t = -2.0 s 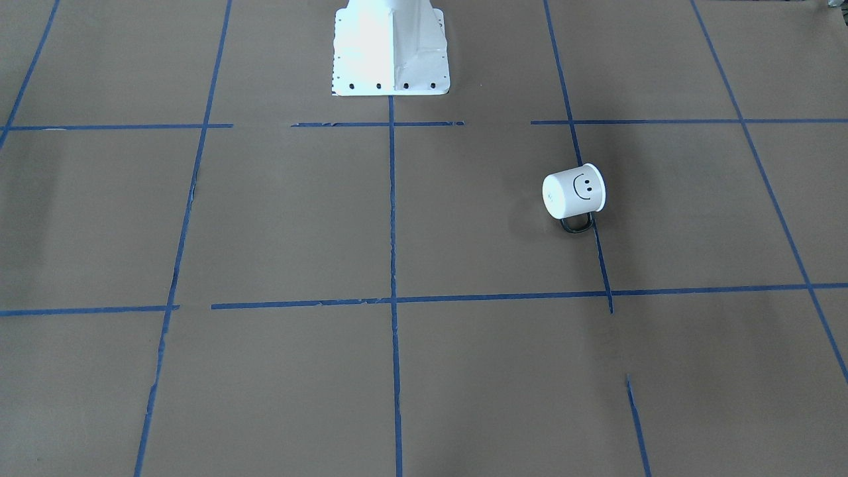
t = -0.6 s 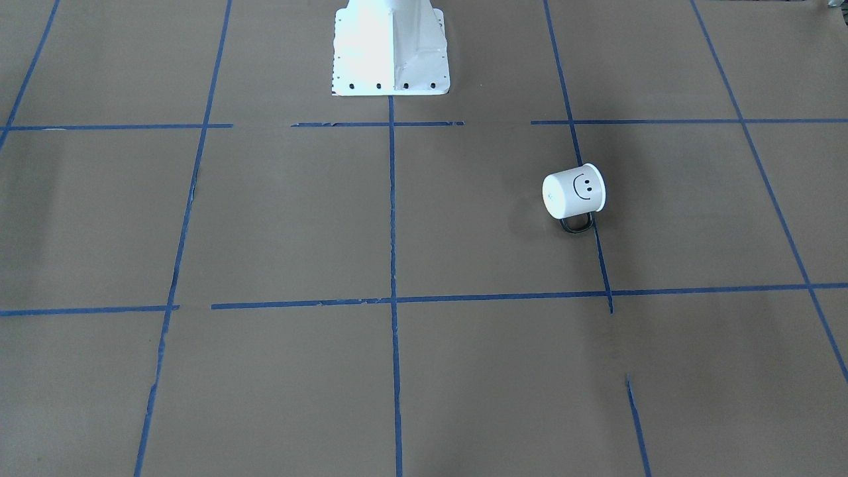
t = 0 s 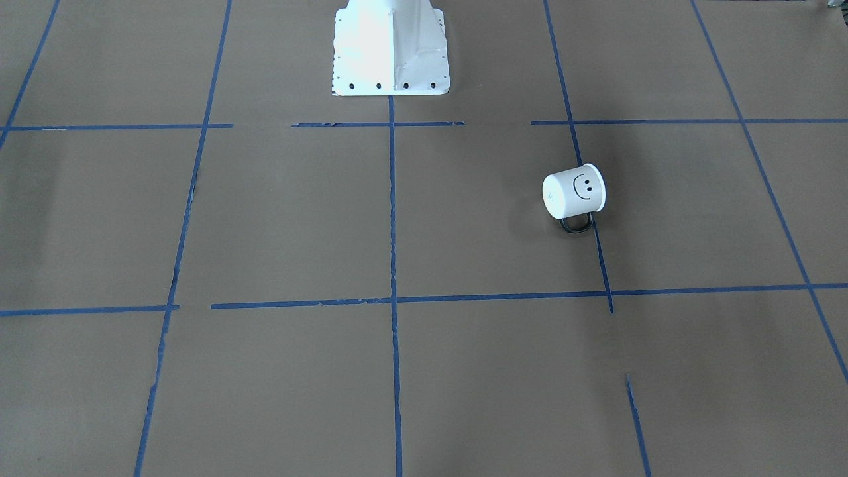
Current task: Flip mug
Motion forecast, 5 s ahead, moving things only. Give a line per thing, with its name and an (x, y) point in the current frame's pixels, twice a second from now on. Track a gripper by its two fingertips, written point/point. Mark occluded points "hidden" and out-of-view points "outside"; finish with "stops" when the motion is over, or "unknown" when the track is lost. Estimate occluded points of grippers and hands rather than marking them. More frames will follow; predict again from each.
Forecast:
robot's left gripper: outside outside outside/(845, 194) (795, 213)/(753, 207) (726, 206)/(694, 196) (668, 209)/(642, 198) (633, 199)/(619, 188) (611, 190)/(598, 180) (597, 186)/(584, 176) (585, 185)/(573, 176) (573, 184)/(566, 179)

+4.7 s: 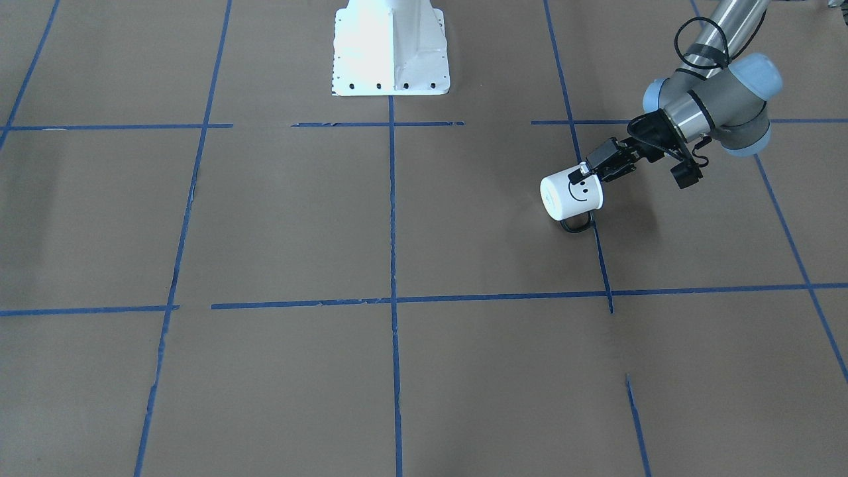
white smiley mug with black handle: (571, 195) (565, 194) (559, 193) (548, 192) (506, 193) (463, 193) (429, 196) (415, 207) (402, 217) stops
robot's left gripper: (578, 186)/(569, 179) (570, 182)/(564, 177) (563, 180)/(562, 179) (554, 172)/(553, 171) (517, 164)/(515, 163) (460, 171)/(458, 170) (406, 173)/(403, 173) (365, 192)/(362, 191) (363, 208)/(360, 208) (374, 210)/(371, 209) (379, 208)/(377, 208)

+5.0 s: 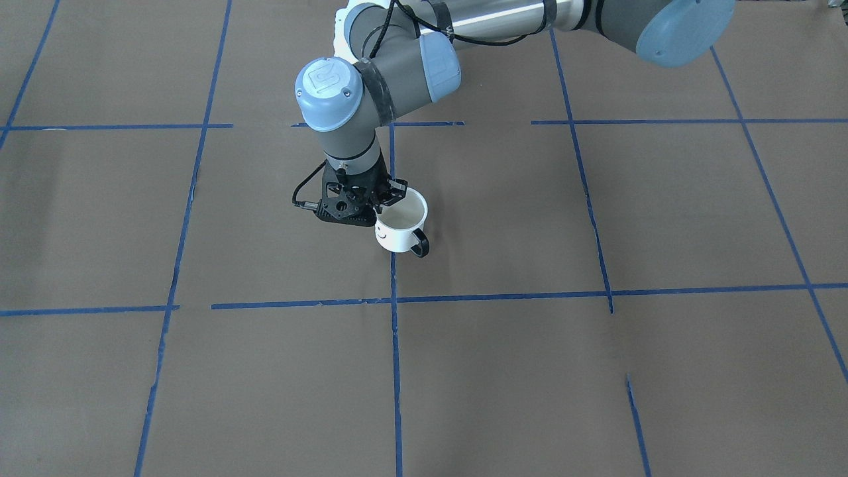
robot's left gripper: (379, 208)/(377, 208) (392, 204)/(367, 200) (415, 186)/(364, 177) (501, 194)/(443, 182) (641, 244)/(578, 226) (843, 274)/(775, 259) outside outside outside outside outside

